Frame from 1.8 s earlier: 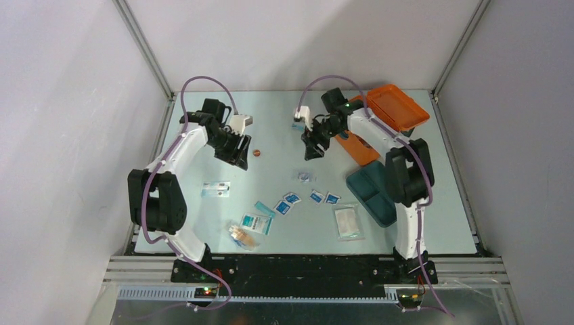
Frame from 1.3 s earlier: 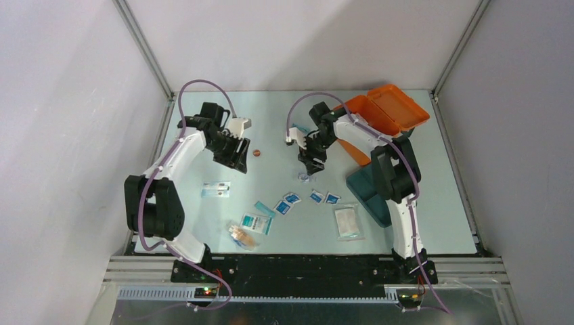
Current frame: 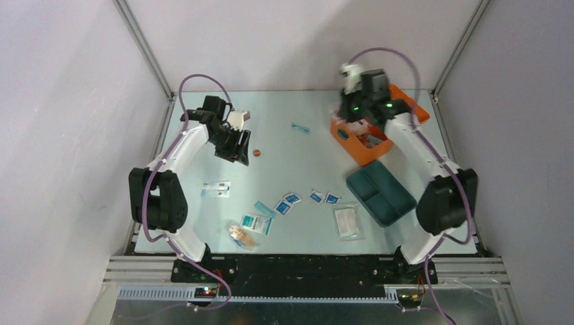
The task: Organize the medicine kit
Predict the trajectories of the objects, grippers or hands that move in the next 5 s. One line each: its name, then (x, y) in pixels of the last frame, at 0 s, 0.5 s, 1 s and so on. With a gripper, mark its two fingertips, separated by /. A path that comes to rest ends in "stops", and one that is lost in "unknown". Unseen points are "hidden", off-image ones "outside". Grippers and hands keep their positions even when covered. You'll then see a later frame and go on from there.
small clear plastic pouch: (340, 115) (359, 130) (371, 140) hidden hidden hidden hidden hidden (371, 140) stops
white gauze packet: (347, 222) (347, 222) (347, 222) (347, 222) (347, 222) (347, 222) (348, 218) (331, 180) (344, 124) (360, 103) (359, 116)
robot's left gripper: (235, 161)/(248, 164) (222, 173)/(241, 174) (219, 173)/(243, 175) (234, 142)/(257, 149) (244, 145)/(264, 152) (239, 149)/(259, 156) (236, 150)/(257, 158) (238, 143)/(259, 151) (238, 141)/(258, 147) (237, 140)/(257, 147) (234, 145)/(254, 153)
robot's right gripper: (340, 115)/(340, 115) (371, 132)/(371, 132) (367, 126)/(372, 130) (339, 144)/(347, 138) (347, 202)/(345, 192) (352, 212)/(348, 204) (349, 209)/(349, 208) (341, 175)/(341, 175) (356, 107)/(356, 107) (369, 102)/(369, 102) (369, 115)/(369, 115)

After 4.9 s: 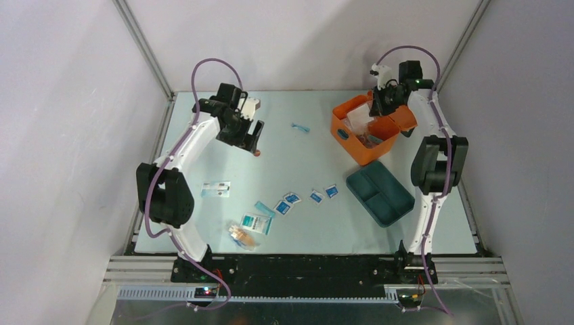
bag of cotton swabs: (242, 237) (242, 237) (242, 237) (242, 237) (242, 237) (240, 235) (244, 197) (263, 153) (279, 144) (282, 146) (288, 148)
robot's left gripper: (234, 144)/(254, 152) (229, 147)/(250, 155) (228, 176)/(237, 196) (240, 219)/(234, 235) (243, 229)/(238, 237) (241, 225)/(239, 230) (239, 200)/(239, 200) (263, 142)/(263, 142) (280, 143)/(280, 143) (281, 144)/(281, 144) (278, 141)/(284, 145)
robot's right gripper: (370, 115)/(370, 115) (358, 108)/(364, 105) (348, 103)/(362, 96) (339, 120)/(353, 113) (348, 114)/(362, 108) (349, 119)/(363, 114) (346, 118)/(360, 113) (327, 132)/(331, 114) (304, 141)/(299, 121) (293, 145)/(289, 136) (296, 143)/(296, 143)

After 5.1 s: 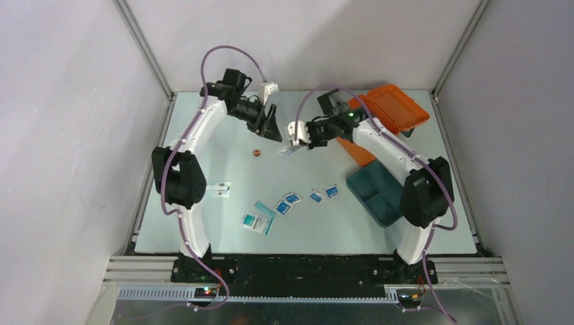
bag of cotton swabs: (291, 148) (362, 111) (373, 125) (369, 134) (368, 138) stops
robot's left gripper: (273, 134)/(282, 140) (258, 134)/(269, 139) (262, 143)/(272, 148) (262, 145)/(273, 151) (261, 142)/(273, 148) (258, 144)/(270, 150) (252, 145)/(266, 152) (251, 144)/(265, 152) (251, 144)/(265, 152) (249, 143)/(264, 150) (229, 137)/(252, 140)
robot's right gripper: (302, 143)/(302, 143) (371, 116)/(371, 116) (380, 129)/(380, 129) (367, 125)/(381, 132) (378, 118)/(384, 119) (370, 127)/(370, 127) (372, 130)/(372, 130) (367, 119)/(367, 119) (370, 139)/(370, 139) (371, 121)/(378, 120) (361, 182)/(373, 170)

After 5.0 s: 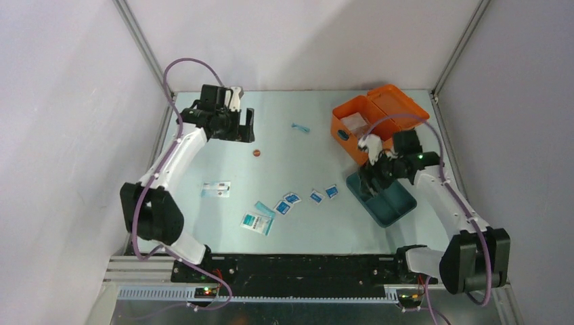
teal divided tray: (381, 193) (381, 193) (377, 194) (364, 197) (345, 155) (356, 96) (363, 104) (364, 114) (364, 118) (364, 120) (362, 123)
robot's left gripper: (230, 136)/(253, 139) (244, 140)/(267, 146) (244, 142)/(266, 150) stops
robot's right gripper: (360, 191)/(373, 177) (377, 195)/(389, 187) (384, 207)/(388, 203) (376, 206)/(376, 206) (351, 168)/(351, 168) (360, 107)/(360, 107) (369, 116)/(369, 116) (371, 125)/(371, 125) (371, 128)/(371, 128) (370, 131)/(370, 131) (370, 132)/(370, 132)

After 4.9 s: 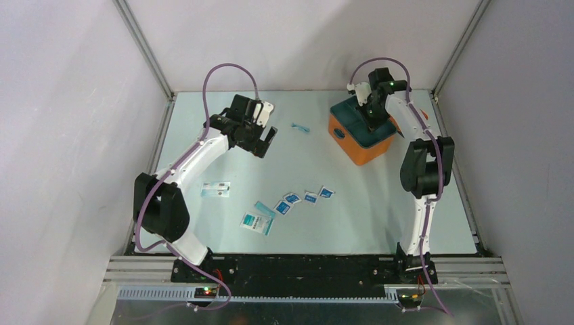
teal divided tray: (362, 121) (357, 134) (355, 138) stops
orange medicine box with lid: (375, 124) (368, 134) (365, 138) stops
white and light-blue flat packet: (216, 189) (216, 189) (216, 189) (216, 189) (216, 189) (216, 189) (228, 186) (231, 185) (235, 185) (255, 187) (268, 189)
robot's left gripper: (243, 140)/(264, 152) (242, 142)/(263, 155) (224, 156)/(244, 165) (194, 171)/(216, 169) (187, 198)/(206, 186) (196, 197)/(208, 189) (210, 187)/(214, 185) (221, 182)/(221, 182) (214, 181)/(229, 173) (245, 183)/(248, 181) (245, 181)/(248, 179)
robot's right gripper: (370, 132)/(370, 132) (364, 146)/(364, 146) (357, 127)/(367, 118) (332, 129)/(340, 118) (315, 141)/(321, 129) (316, 146)/(322, 134) (317, 146)/(323, 134) (317, 145)/(324, 133) (293, 138)/(302, 124) (270, 168)/(279, 160) (277, 182)/(284, 170)

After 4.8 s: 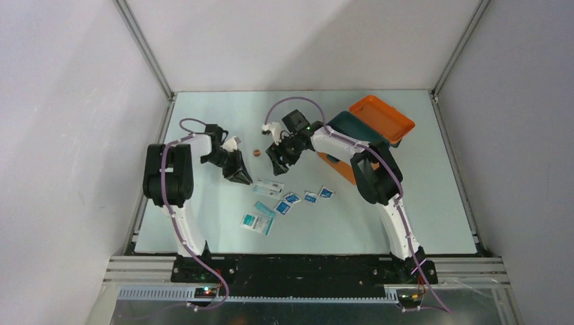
white and light-blue flat packet: (268, 189) (267, 189) (267, 189) (265, 189) (262, 189) (262, 189) (262, 189) (263, 188) (283, 156) (320, 129) (337, 130)
robot's left gripper: (250, 183)/(252, 182) (240, 175)/(244, 172) (231, 166)/(236, 162) (223, 153)/(229, 148) (221, 165)/(230, 157) (218, 171)/(228, 161) (214, 177)/(224, 165) (213, 175)/(223, 163) (213, 177)/(224, 166) (219, 178)/(231, 169) (230, 166)/(244, 162)
robot's right gripper: (275, 175)/(283, 164) (278, 188)/(283, 176) (282, 192)/(285, 179) (279, 189)/(280, 187) (286, 183)/(287, 181) (268, 196)/(275, 181) (265, 194)/(274, 180) (266, 190)/(266, 190) (288, 163)/(288, 163) (339, 123)/(339, 123) (342, 131)/(342, 131)

